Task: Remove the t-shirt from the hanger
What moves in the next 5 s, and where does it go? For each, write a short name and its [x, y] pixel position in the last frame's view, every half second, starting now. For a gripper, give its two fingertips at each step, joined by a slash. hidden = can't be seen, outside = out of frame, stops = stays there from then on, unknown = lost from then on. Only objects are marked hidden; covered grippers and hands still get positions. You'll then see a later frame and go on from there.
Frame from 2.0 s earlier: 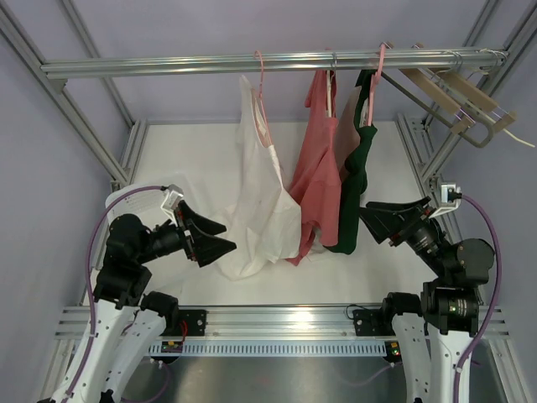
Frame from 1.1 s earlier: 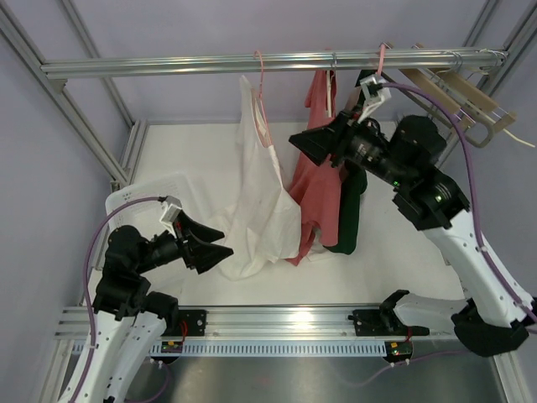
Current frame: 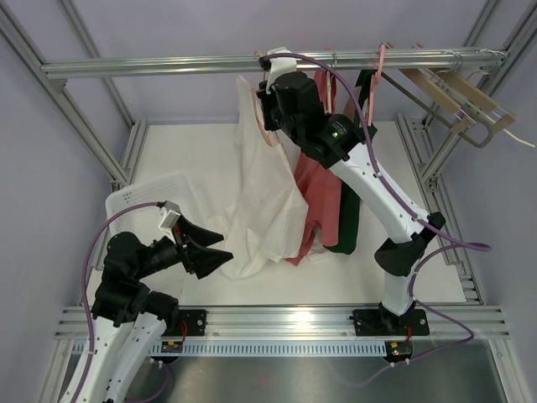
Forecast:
white t-shirt: [262, 199] [258, 190] [268, 191] [262, 195] [266, 194] [271, 199] [266, 190] [270, 192] [264, 188] [222, 130] [163, 169]
thin pink wire hanger: [264, 123] [259, 116] [280, 141] [275, 151] [286, 150] [288, 124] [357, 166] [369, 185] [380, 194] [391, 204] [376, 203]
red t-shirt: [315, 180] [315, 180] [315, 180] [315, 180] [315, 180] [315, 180] [315, 180] [313, 182] [310, 185] [308, 187] [305, 188]
robot's left gripper: [224, 236]/[232, 253] [224, 235]/[234, 252] [232, 219]/[242, 239] [275, 231]/[295, 253] [297, 245]/[298, 245] [297, 277]/[298, 277] [280, 241]/[280, 241] [258, 167]/[287, 181] [271, 151]/[272, 152] [183, 50]/[183, 50] [111, 49]/[112, 49]
robot's right gripper: [264, 108]/[266, 107] [260, 98]/[260, 98] [279, 123]/[279, 123] [273, 138]/[273, 138] [289, 139]/[289, 139] [283, 92]/[283, 92] [357, 141]/[357, 141] [354, 168]/[354, 168] [366, 177]/[366, 177] [402, 185]/[402, 185] [374, 184]/[374, 184]

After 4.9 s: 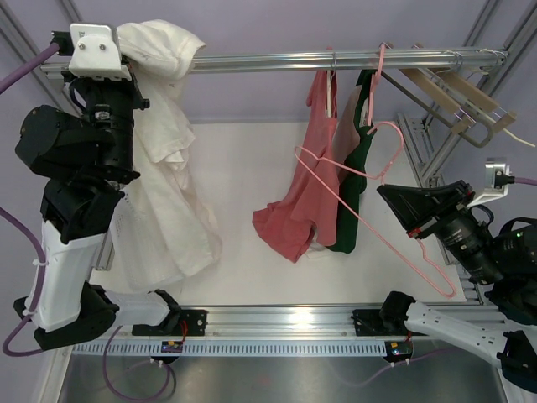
white t-shirt: [164, 166] [155, 190] [164, 225] [168, 233] stops
thin pink wire hanger: [381, 203] [339, 204] [306, 199] [272, 178] [241, 147] [224, 112] [216, 116] [195, 112] [205, 115] [195, 116] [204, 116]
robot's left gripper: [117, 47]/[118, 47] [117, 130]/[118, 130] [146, 200]/[147, 200] [147, 227]/[172, 212] [145, 215]/[170, 199] [166, 215]/[193, 217] [196, 220]/[215, 232] [199, 217]/[218, 229] [209, 212]/[225, 223] [245, 233]/[265, 251] [244, 233]/[267, 253]
robot's right gripper: [379, 184]/[379, 184] [331, 187]/[331, 187] [293, 183]/[293, 183] [256, 160]/[256, 160] [225, 130]/[225, 130] [212, 91]/[212, 91] [207, 104]/[207, 104] [219, 125]/[237, 122] [329, 93]/[341, 94] [330, 102]/[341, 102] [325, 100]/[332, 100]

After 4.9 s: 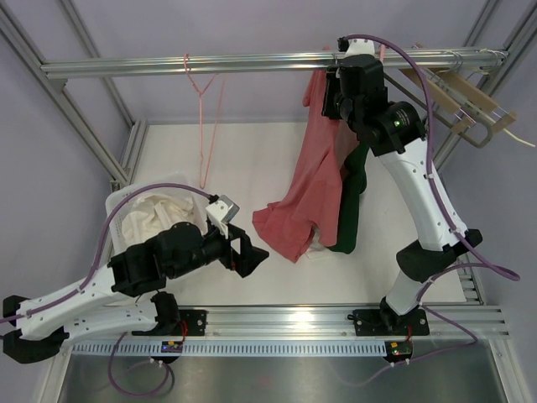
thin pink wire hanger: [206, 116] [193, 116] [198, 116] [198, 116] [198, 116] [204, 116] [192, 116] [203, 116] [206, 116] [191, 116] [195, 116]
red t-shirt: [307, 185] [310, 178] [314, 165] [304, 173] [294, 182] [283, 181] [280, 170] [266, 171] [289, 168] [277, 172] [245, 156]
cream plastic hanger: [331, 103] [331, 102] [337, 94] [320, 116] [303, 138] [288, 146] [282, 134] [269, 134] [328, 146] [347, 171] [354, 182]
robot's left gripper: [245, 233]/[268, 252] [242, 233]/[265, 252] [241, 232]/[264, 251] [245, 231]/[269, 251] [277, 229]/[299, 255] [294, 226]/[318, 250] [307, 239]/[308, 239] [305, 271]/[306, 272] [284, 253]/[285, 254] [254, 184]/[258, 187] [262, 153]/[268, 157]
robot's right gripper: [325, 99]/[334, 99] [330, 100]/[330, 100] [338, 96]/[338, 96] [345, 125]/[345, 125] [302, 153]/[302, 153] [286, 149]/[286, 149] [283, 135]/[283, 135] [264, 112]/[264, 112] [340, 129]/[340, 129] [345, 166]/[345, 166] [345, 193]/[345, 193]

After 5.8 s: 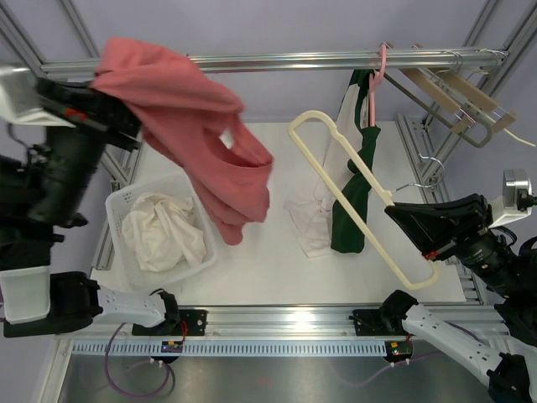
thin pink wire hanger: [201, 116] [200, 116] [194, 116] [202, 116] [204, 116] [195, 116] [190, 116] [191, 116] [193, 116] [191, 116] [197, 116]
red t-shirt: [196, 130] [168, 165] [169, 209] [177, 228] [178, 236] [175, 238] [174, 235] [172, 235] stops
cream plastic hanger: [364, 198] [348, 196] [330, 193] [312, 181] [298, 168] [284, 150] [268, 121] [266, 114] [263, 107] [263, 100] [268, 100]
robot's left gripper: [146, 66]/[147, 66] [84, 80]/[84, 80] [134, 165]/[134, 165] [153, 197]/[153, 197] [141, 222]/[141, 222] [127, 225]/[128, 225] [131, 222]/[150, 200] [141, 212]/[162, 192] [134, 186]/[164, 179] [156, 194]/[185, 200] [176, 209]/[200, 223]
robot's right gripper: [387, 202]/[387, 202] [372, 191]/[372, 191] [343, 189]/[343, 189] [321, 172]/[321, 172] [303, 157]/[303, 157] [296, 148]/[296, 148] [270, 106]/[270, 106] [260, 94]/[260, 94] [256, 94]/[256, 94] [263, 95]/[263, 95] [258, 92]/[258, 92]

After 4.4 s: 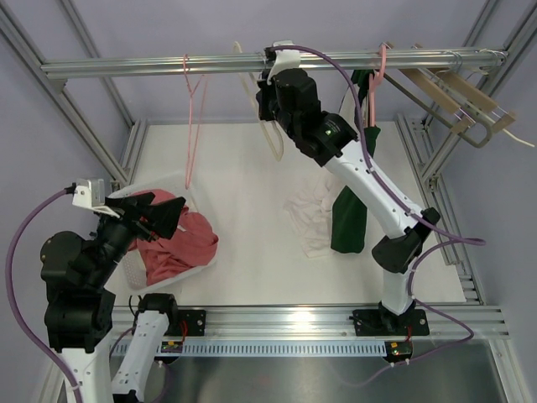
thin pink wire hanger: [195, 116] [196, 116] [202, 116] [206, 116] [199, 116] [192, 116] [197, 116] [194, 116] [204, 116] [193, 116] [202, 116]
cream plastic hanger: [261, 101] [267, 100] [273, 100] [279, 101] [276, 101] stops
green and white t-shirt: [337, 180] [337, 180] [337, 180] [337, 180] [337, 180] [337, 180] [340, 173] [340, 169] [327, 192] [328, 184] [327, 181]
thick pink plastic hanger: [373, 97] [373, 97] [373, 97] [373, 97] [373, 97] [373, 97] [374, 96] [370, 106] [347, 154] [351, 140] [347, 134]
robot's left gripper: [154, 192]/[182, 196] [174, 207]/[198, 222] [182, 213]/[205, 226] [182, 213]/[205, 227] [184, 213]/[206, 229] [188, 216]/[209, 231] [189, 217]/[211, 231] [192, 212]/[212, 229] [188, 196]/[207, 216] [187, 194]/[207, 211] [252, 206]/[279, 229]
robot's right gripper: [261, 96]/[261, 96] [259, 92]/[259, 92] [262, 97]/[273, 96] [295, 107]/[312, 106] [363, 102]/[382, 104] [370, 103]/[379, 104] [373, 102]/[373, 102] [370, 118]/[370, 118] [347, 165]/[347, 165] [349, 144]/[349, 144] [343, 141]/[343, 141]

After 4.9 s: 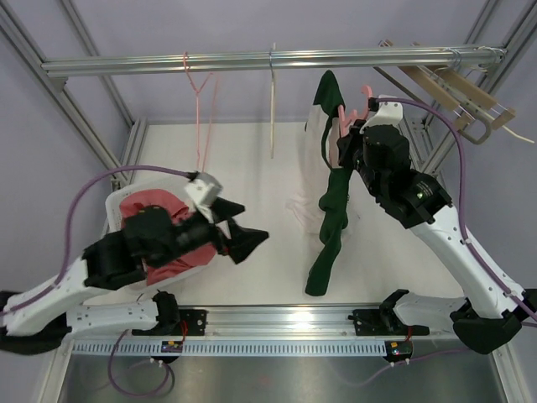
thin pink wire hanger: [203, 116] [197, 116] [194, 116] [204, 116] [197, 116] [200, 116] [201, 116] [195, 116] [204, 116] [191, 116] [206, 116]
green and white t-shirt: [326, 181] [331, 180] [323, 188] [327, 185] [323, 182] [317, 174] [333, 177] [346, 196] [356, 208] [356, 208] [337, 181]
thick pink plastic hanger: [346, 134] [354, 134] [344, 148] [346, 142] [345, 137] [346, 133] [391, 174] [426, 227] [440, 247] [441, 249] [453, 257]
robot's left gripper: [244, 207]/[267, 231] [300, 235]/[327, 261] [328, 231]/[355, 256] [333, 232]/[356, 252] [346, 247]/[346, 247] [336, 262]/[336, 262] [326, 246]/[326, 247] [321, 183]/[321, 183] [311, 156]/[339, 178] [328, 164]/[328, 165] [301, 136]/[301, 136]
robot's right gripper: [342, 141]/[343, 141] [351, 140]/[351, 140] [340, 153]/[340, 153] [342, 149]/[342, 149] [337, 141]/[338, 141] [338, 114]/[338, 114] [391, 167]/[391, 167] [424, 219]/[425, 219] [440, 249]/[440, 248] [443, 248]/[443, 248] [487, 258]/[488, 258]

